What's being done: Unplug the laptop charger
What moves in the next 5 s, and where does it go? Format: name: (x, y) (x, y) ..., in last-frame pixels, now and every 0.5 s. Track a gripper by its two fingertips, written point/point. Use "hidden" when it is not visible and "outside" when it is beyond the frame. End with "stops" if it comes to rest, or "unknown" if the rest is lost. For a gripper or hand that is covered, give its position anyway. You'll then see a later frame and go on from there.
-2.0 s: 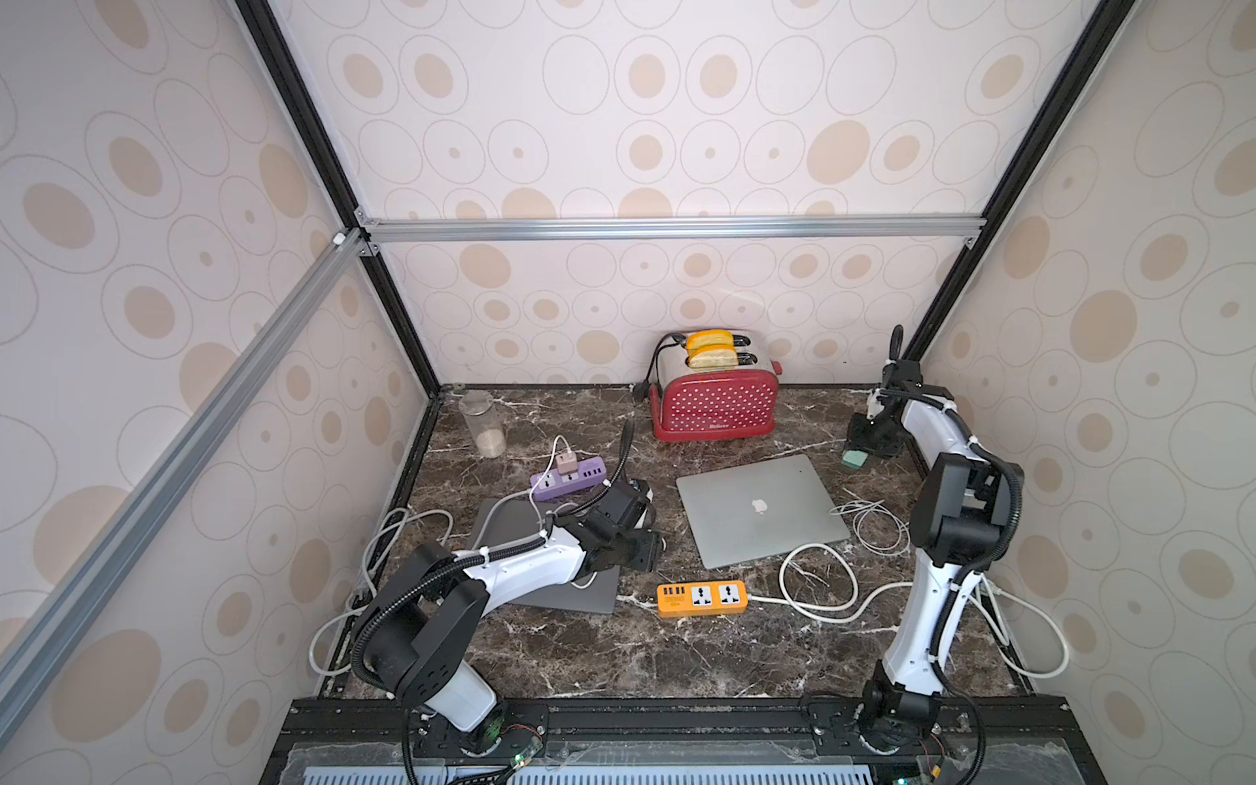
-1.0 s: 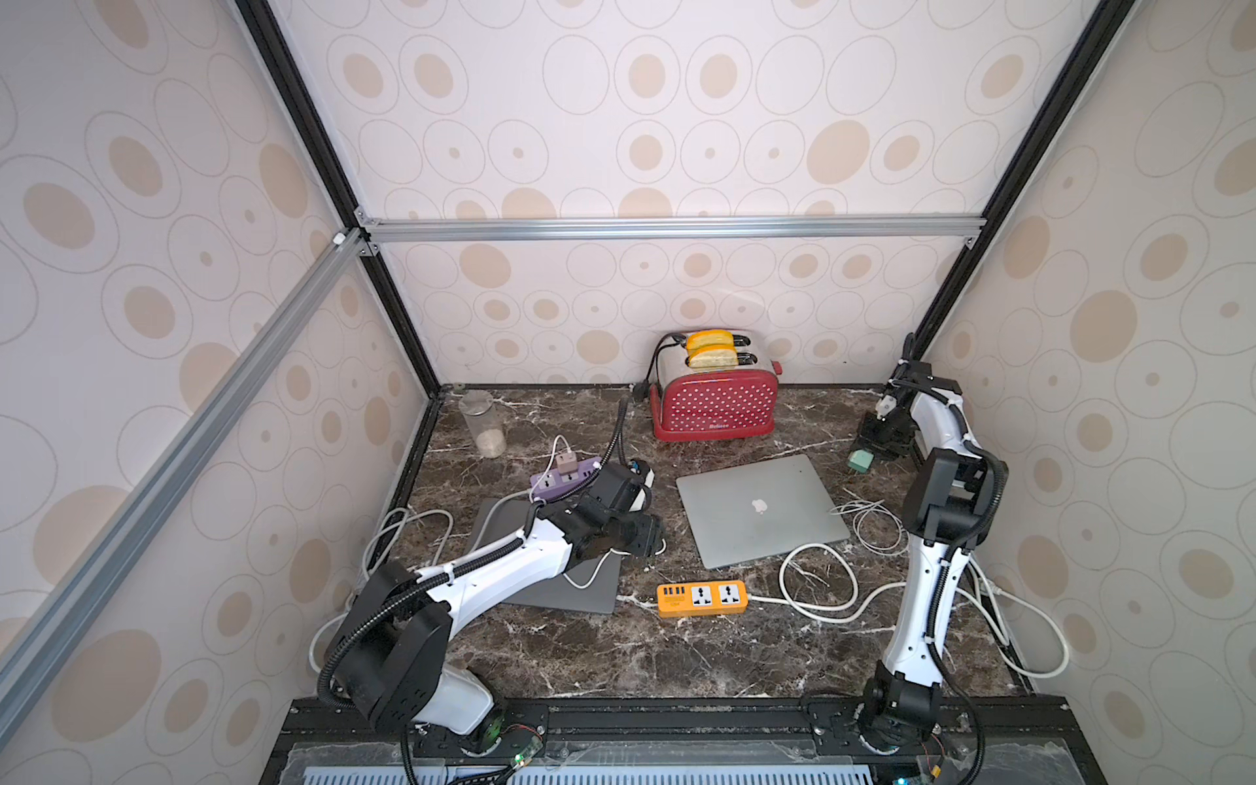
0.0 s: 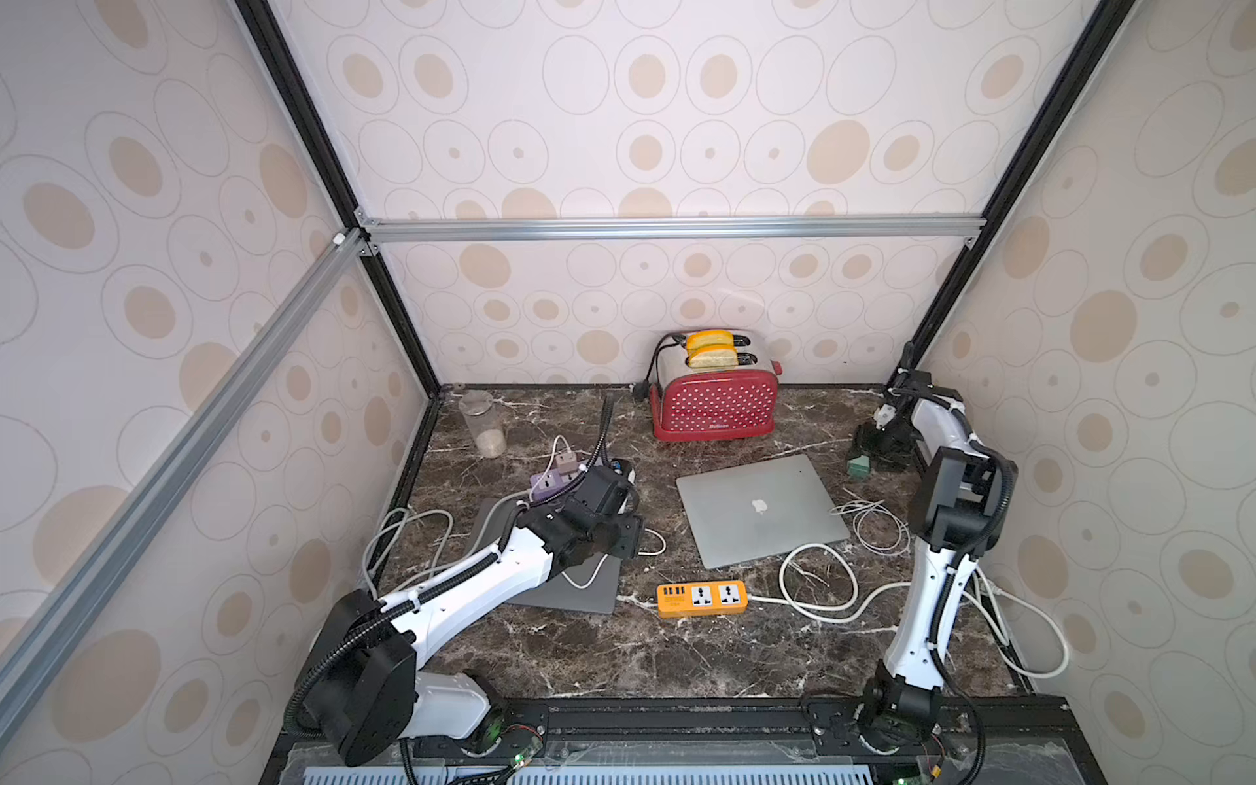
robot's left gripper: (609, 523)/(640, 531) (573, 529)/(600, 530) (556, 566)/(580, 562) stops
robot's right gripper: (847, 457)/(876, 468) (748, 419)/(781, 413) (663, 477)/(679, 458) (637, 518)/(645, 500) (628, 538)/(632, 524) (629, 537)/(633, 524) (631, 533)/(635, 520) (632, 531)/(633, 527) (634, 530)/(634, 526) (635, 531)/(636, 527) (644, 533)/(645, 529)

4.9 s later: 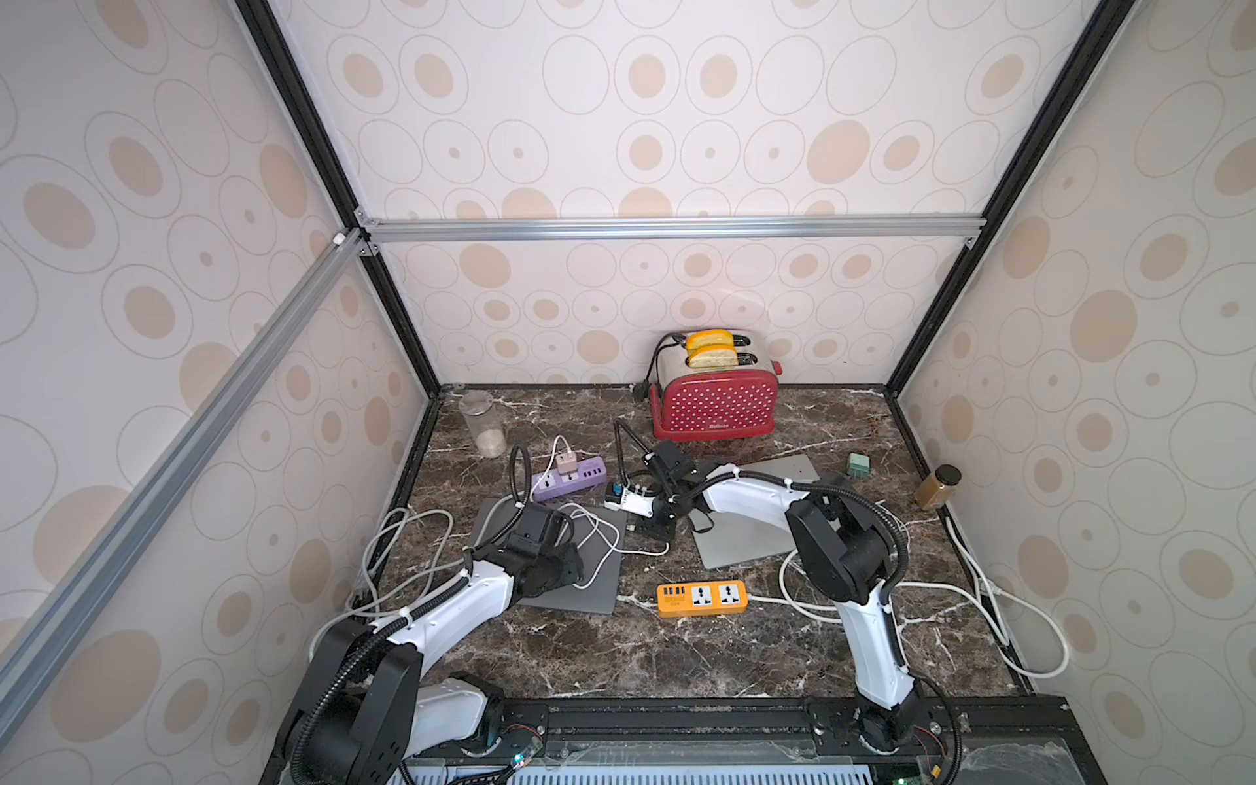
robot's left gripper: (555, 574)/(580, 566) (555, 574)/(581, 565) (545, 549)/(574, 542) (521, 502)/(551, 496) (533, 440)/(562, 436) (546, 441)/(574, 438) (537, 441)/(564, 437) (544, 423)/(570, 415) (518, 438)/(540, 431) (526, 472)/(550, 465) (535, 479)/(560, 472)
robot's right gripper: (638, 531)/(639, 527) (654, 536)/(655, 532) (655, 528)/(663, 508) (631, 470)/(648, 449) (605, 460)/(626, 442) (595, 472)/(621, 458) (615, 490)/(644, 476) (633, 501)/(663, 486) stops

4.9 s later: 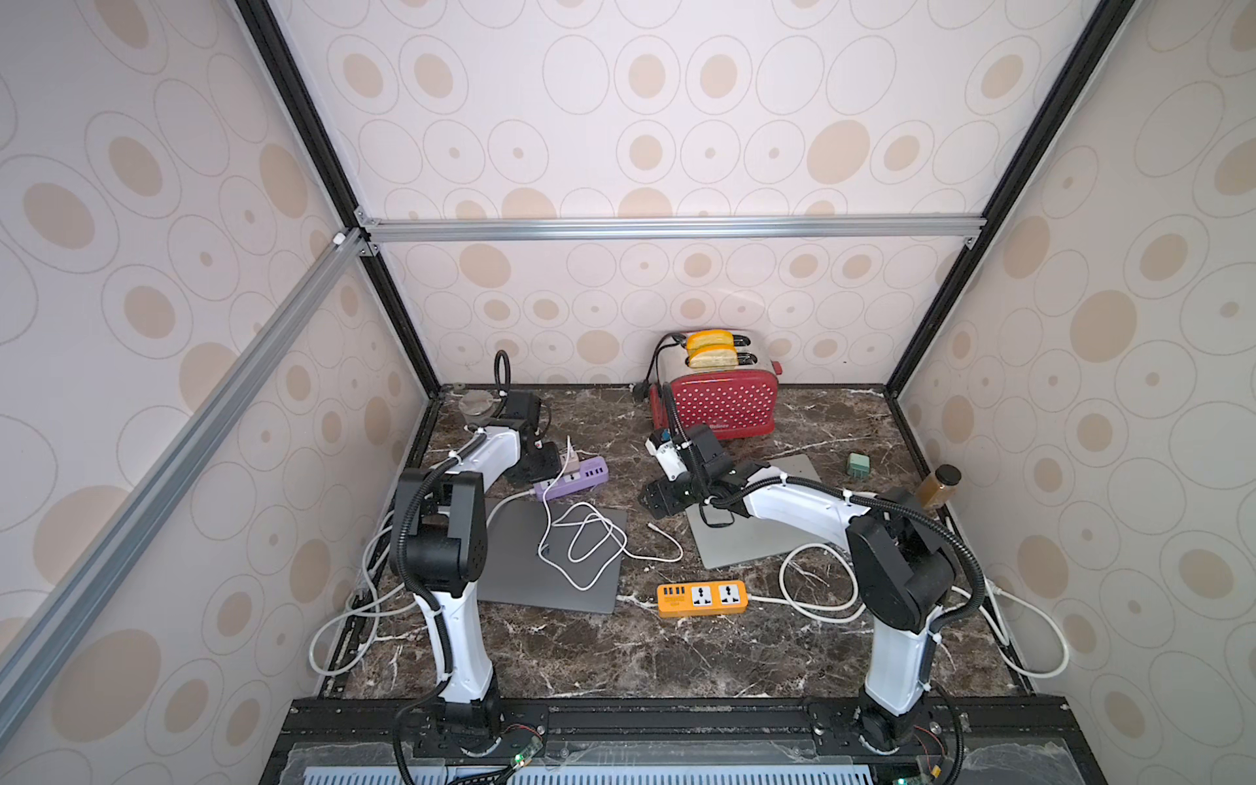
purple power strip: (571, 479) (605, 477) stops
pink charger block: (571, 463) (605, 461) (613, 464) stops
robot's left gripper: (535, 479)/(559, 472) (570, 470)/(595, 468) (581, 473)/(606, 473) (571, 465)/(595, 460) (586, 460)/(607, 455) stops
robot's right gripper: (640, 500)/(671, 483) (643, 504)/(674, 486) (647, 468)/(677, 451) (628, 464)/(654, 451) (614, 465)/(634, 453) (611, 462)/(630, 450) (615, 459)/(624, 453) stops

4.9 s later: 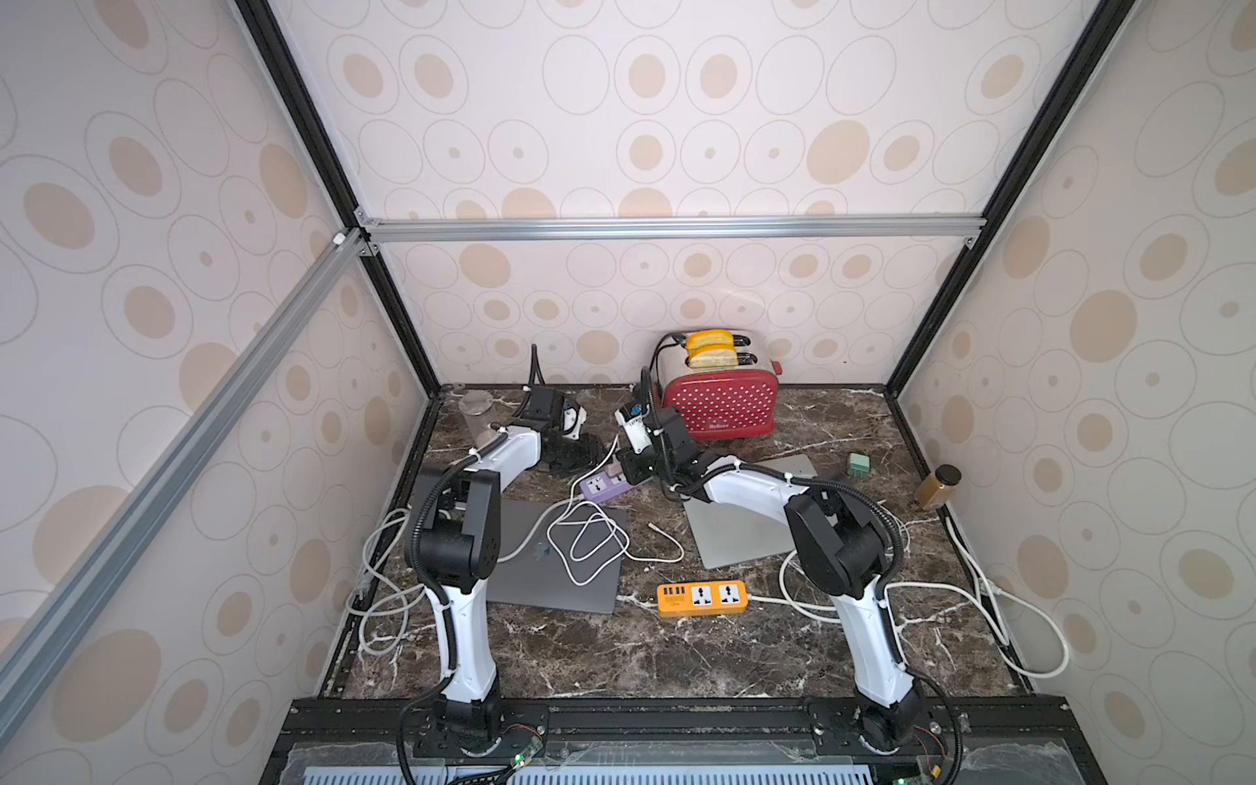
robot's left gripper: (590, 469)/(611, 463) (589, 469)/(611, 462) (589, 469)/(611, 462) (583, 464)/(610, 459) (576, 461)/(611, 462) (572, 527)/(618, 534) (590, 537)/(634, 546) (608, 529)/(651, 539) (621, 532)/(662, 544) (623, 528)/(656, 544) (627, 530)/(641, 537)
robot's right gripper: (616, 455)/(620, 453) (618, 451)/(622, 449) (621, 449)/(625, 446) (657, 519)/(661, 516) (654, 552)/(670, 543) (665, 560)/(694, 540) (683, 552)/(717, 530) stops

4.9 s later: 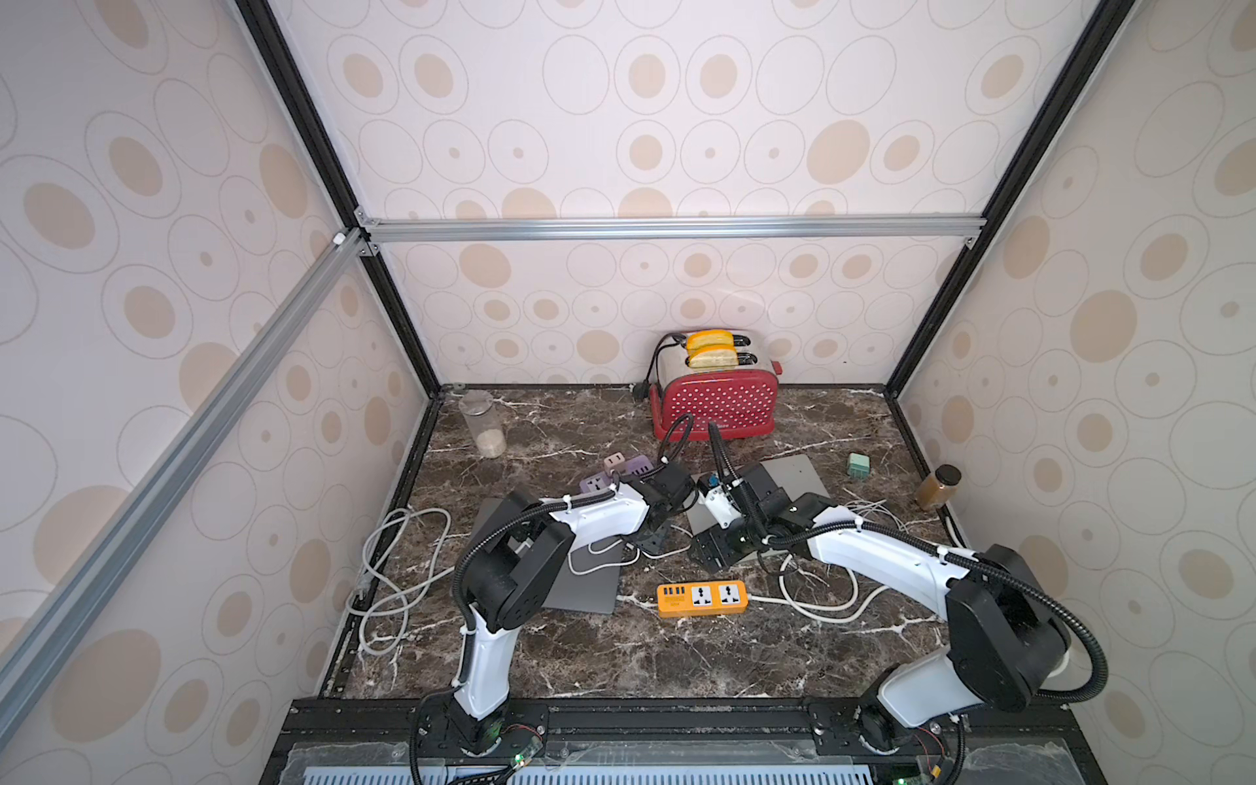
white charging cable: (608, 540) (607, 524) (605, 508) (583, 489) (528, 465) stops
robot's left gripper: (626, 530)/(644, 539) (641, 539)/(644, 540) (646, 526)/(649, 527) (570, 418)/(573, 418) (538, 430)/(541, 430) (532, 454)/(549, 455) (527, 440)/(555, 442) (583, 451)/(610, 456) (598, 457)/(623, 463) (601, 460)/(623, 468) (608, 461)/(621, 466)
robot's right gripper: (691, 555)/(724, 536) (713, 540)/(749, 521) (725, 529)/(764, 508) (717, 531)/(753, 510) (708, 528)/(743, 507) (705, 527)/(740, 507) (697, 520)/(730, 502) (668, 482)/(699, 472) (657, 473)/(687, 468) stops

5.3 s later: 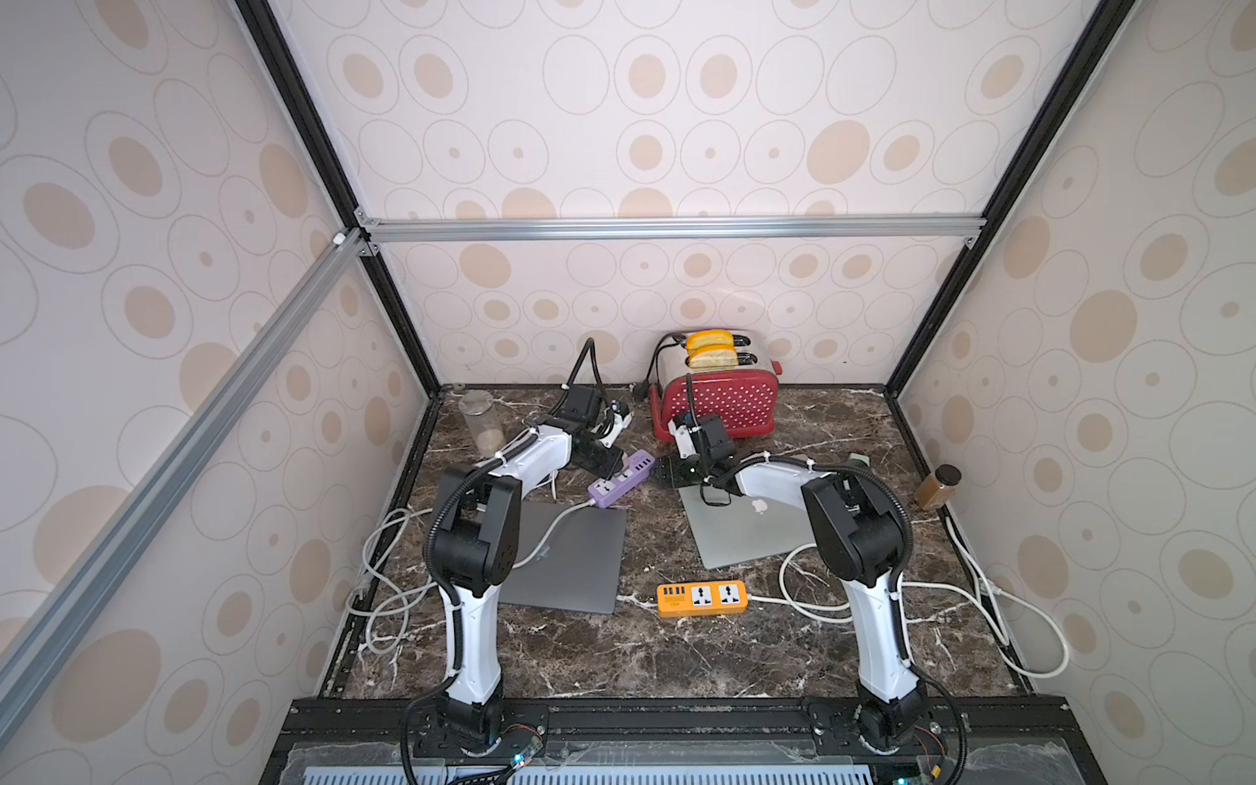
robot's left gripper: (612, 463)/(622, 468) (615, 467)/(625, 473) (615, 466)/(626, 472) (616, 466)/(626, 472) (618, 465)/(628, 472) (620, 465)/(629, 473) (623, 458)/(632, 466) (550, 440)/(561, 440) (559, 457)/(574, 455) (549, 462)/(573, 458) (520, 435)/(564, 430)
robot's right gripper: (650, 473)/(679, 469) (641, 473)/(669, 470) (638, 466)/(668, 466) (641, 470)/(671, 471) (641, 469)/(672, 470) (641, 468)/(672, 469) (640, 468)/(671, 469) (642, 475)/(676, 473) (657, 485)/(693, 479) (661, 497)/(697, 492) (693, 485)/(734, 472)

